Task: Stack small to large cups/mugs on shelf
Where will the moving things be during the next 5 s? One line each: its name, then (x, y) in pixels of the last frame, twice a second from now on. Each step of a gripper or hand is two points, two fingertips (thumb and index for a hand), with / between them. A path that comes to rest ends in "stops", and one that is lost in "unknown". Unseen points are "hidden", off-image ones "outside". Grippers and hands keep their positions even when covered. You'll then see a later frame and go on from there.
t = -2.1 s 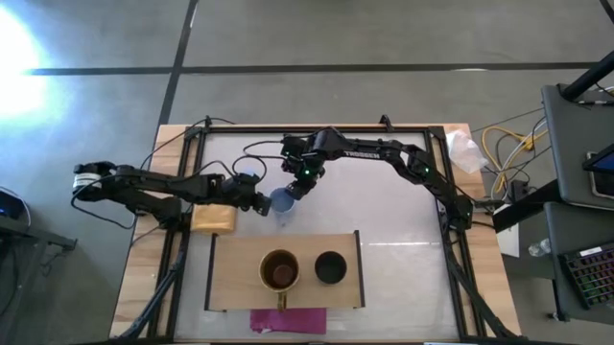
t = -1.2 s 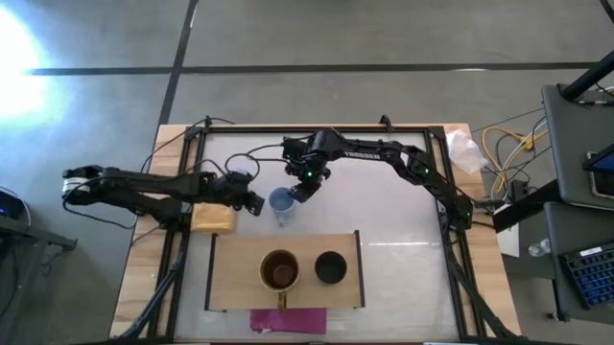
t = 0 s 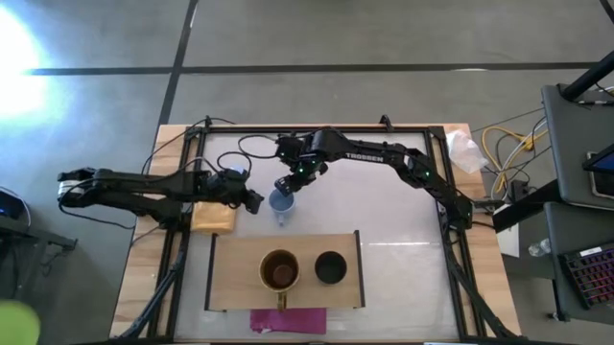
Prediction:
light blue mug: (281, 203) (281, 203) (281, 203) (281, 203) (268, 205) (252, 208) (235, 211) (234, 246) (236, 260) (237, 267) (239, 274)
passerby's hand: outside outside (134, 117)/(131, 124) (144, 63)/(141, 70) outside outside outside outside outside outside outside
robot's left gripper: (260, 194)/(264, 196) (261, 185)/(265, 186) (268, 190)/(273, 192) (269, 195)/(274, 196) (271, 198)/(272, 198) (254, 184)/(254, 184) (221, 195)/(221, 195) (223, 235)/(223, 235) (232, 266)/(232, 266) (225, 267)/(225, 267) (226, 268)/(226, 268)
robot's right gripper: (291, 192)/(296, 188) (310, 176)/(316, 170) (326, 172)/(331, 164) (345, 172)/(352, 164) (359, 178)/(366, 170) (359, 180)/(367, 173) (355, 178)/(362, 172) (355, 178)/(362, 172) (356, 179)/(363, 172) stops

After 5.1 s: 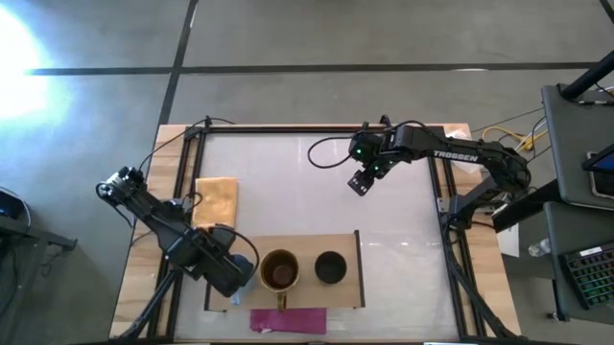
robot's left gripper: (227, 267)/(227, 267) (225, 268)/(228, 269) (226, 265)/(229, 266) (254, 221)/(254, 225) (242, 186)/(241, 189) (247, 180)/(247, 182) (244, 191)/(244, 193) (242, 195)/(242, 197) (243, 195)/(242, 197) stops
robot's right gripper: (358, 182)/(365, 175) (358, 182)/(365, 175) (355, 179)/(361, 171) (349, 160)/(349, 149) (383, 163)/(378, 152) (381, 172)/(376, 161) (375, 178)/(373, 169) (381, 184)/(378, 176) (391, 186)/(388, 179) (394, 183)/(393, 176) (390, 186)/(389, 180)

